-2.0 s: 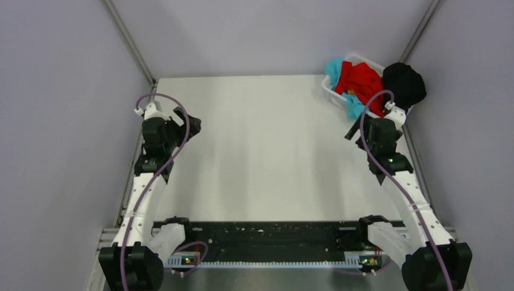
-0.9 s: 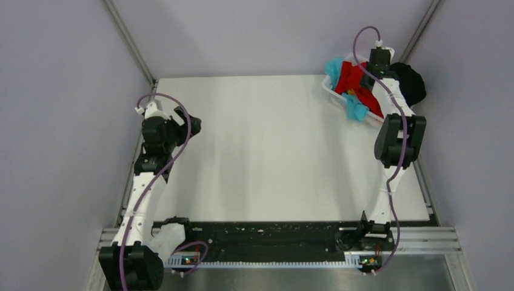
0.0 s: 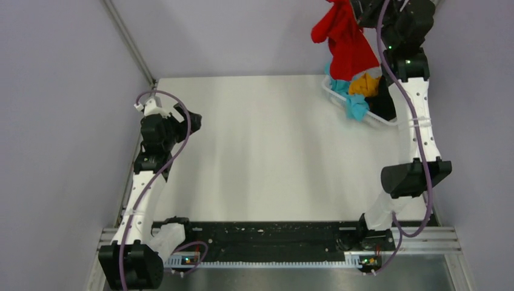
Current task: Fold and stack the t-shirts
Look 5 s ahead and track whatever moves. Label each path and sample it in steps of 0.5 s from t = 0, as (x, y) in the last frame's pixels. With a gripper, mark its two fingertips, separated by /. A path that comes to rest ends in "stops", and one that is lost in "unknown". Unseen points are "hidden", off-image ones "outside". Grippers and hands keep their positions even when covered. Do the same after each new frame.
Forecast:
red t-shirt: (348, 39) (263, 86) (276, 149) (276, 150) (276, 150) (276, 150) (276, 150) (278, 148) (281, 135) (277, 116) (273, 122)
robot's left gripper: (182, 126)/(199, 115) (170, 134)/(187, 119) (184, 144)/(200, 129) (222, 171)/(239, 161) (222, 180)/(239, 170) (222, 180)/(240, 170) (232, 175)/(247, 168) (243, 170)/(243, 170) (219, 127)/(219, 127) (164, 98)/(164, 98) (140, 95)/(140, 95)
robot's right gripper: outside (291, 54)/(292, 53) (311, 116)/(333, 117) (260, 156)/(280, 149) (250, 146)/(267, 144) (263, 141)/(263, 141) (280, 128)/(280, 128) (308, 133)/(308, 133) (345, 111)/(345, 111) (394, 84)/(394, 84) (415, 84)/(415, 84)

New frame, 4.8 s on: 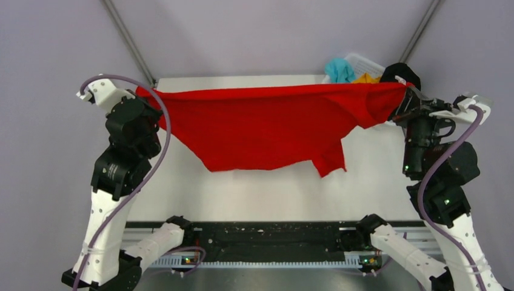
red t-shirt: (269, 123) (283, 120) (265, 130) (265, 142) (265, 145) (265, 145) (266, 144) (267, 143) (267, 143) (267, 142) (267, 136)
robot's left gripper: (144, 97)/(144, 97) (128, 93)/(128, 93) (175, 74)/(175, 74) (177, 106)/(196, 98) (188, 153)/(209, 141) (197, 206)/(212, 196) (206, 198)/(212, 193) (207, 184)/(207, 184) (207, 170)/(207, 170) (207, 169)/(207, 169) (203, 152)/(203, 152)
robot's right gripper: (411, 85)/(411, 85) (424, 88)/(424, 88) (357, 75)/(357, 75) (308, 95)/(329, 98) (313, 109)/(336, 113) (314, 123)/(336, 126) (315, 125)/(338, 129) (321, 153)/(344, 157) (324, 204)/(344, 208) (328, 203)/(337, 206) (330, 160)/(330, 160)

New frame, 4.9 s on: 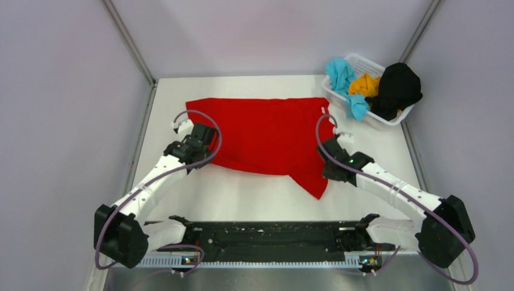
red t-shirt: (266, 138) (279, 115) (287, 113) (276, 142) (265, 172) (259, 165) (257, 162) stops
robot's left gripper: (204, 158)/(204, 158) (171, 103)/(171, 103) (127, 82)/(127, 82) (152, 59)/(152, 59) (201, 109)/(201, 109) (200, 102)/(200, 102) (185, 96)/(203, 86) (199, 123)/(215, 112) (201, 143)/(218, 132) stops
robot's right gripper: (330, 172)/(330, 172) (361, 84)/(361, 84) (452, 27)/(452, 27) (428, 14)/(428, 14) (326, 88)/(326, 88) (310, 88)/(310, 88) (288, 75)/(308, 77) (283, 111)/(301, 115) (277, 103)/(293, 109) (270, 82)/(284, 88) (266, 83)/(283, 86)

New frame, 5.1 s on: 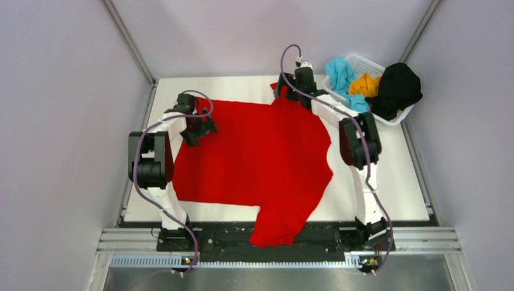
red t-shirt: (257, 158) (257, 158) (258, 150) (258, 141) (259, 139) (259, 139) (259, 139) (259, 139) (259, 139) (261, 140) (262, 147)
robot's left gripper: (199, 144)/(216, 133) (199, 143)/(216, 132) (202, 132)/(218, 121) (200, 128)/(217, 117) (176, 157)/(193, 142) (179, 186)/(190, 174) (180, 184)/(184, 178) (183, 175)/(183, 175) (185, 175)/(185, 175) (185, 176)/(185, 176) (184, 191)/(184, 191)
robot's right gripper: (274, 93)/(292, 96) (293, 136)/(313, 138) (296, 117)/(315, 120) (295, 111)/(314, 113) (294, 124)/(315, 124) (297, 136)/(318, 135) (298, 134)/(320, 134) (292, 157)/(313, 152) (293, 213)/(307, 203) (301, 213)/(301, 213) (306, 224)/(306, 224)

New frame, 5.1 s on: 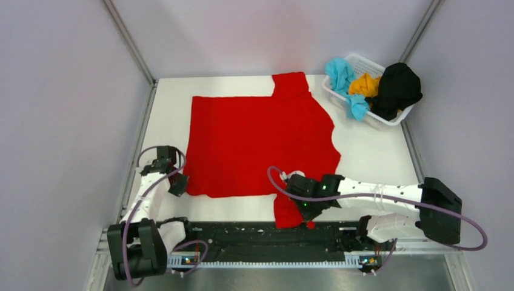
red t-shirt: (263, 148) (262, 137) (262, 131) (262, 129) (262, 129) (262, 129) (262, 129) (262, 129) (261, 128) stops
robot's left gripper: (184, 189)/(184, 189) (184, 166)/(184, 166) (182, 150)/(182, 150) (181, 151)/(187, 143) (173, 148)/(187, 131) (181, 158)/(196, 141) (179, 158)/(195, 141) (180, 159)/(195, 142) stops
robot's right gripper: (305, 218)/(305, 218) (307, 158)/(307, 158) (309, 136)/(309, 136) (305, 123)/(305, 123) (288, 114)/(309, 114) (278, 144)/(297, 145) (263, 113)/(281, 115) (276, 127)/(295, 132) (279, 125)/(295, 134) (265, 108)/(279, 116) (260, 104)/(277, 109)

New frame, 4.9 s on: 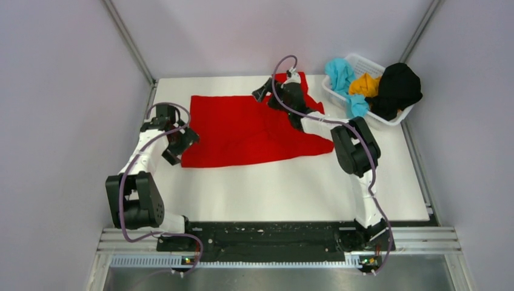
red t-shirt: (258, 125) (260, 128) (262, 131) (268, 159) (270, 167) stops
robot's left gripper: (181, 160)/(197, 144) (205, 144)/(222, 131) (205, 155)/(222, 142) (205, 185)/(222, 170) (199, 197)/(216, 181) (185, 135)/(202, 121) (181, 129)/(195, 119) (191, 129)/(198, 124) (195, 132)/(201, 128) (199, 132)/(199, 132) (203, 135)/(203, 135)
robot's right gripper: (253, 94)/(268, 100) (279, 128)/(297, 132) (293, 146)/(311, 151) (301, 183)/(320, 190) (307, 176)/(328, 182) (299, 116)/(320, 120) (289, 98)/(309, 100) (286, 94)/(305, 96) (288, 99)/(307, 101) (289, 100)/(307, 102) (298, 101)/(298, 101)

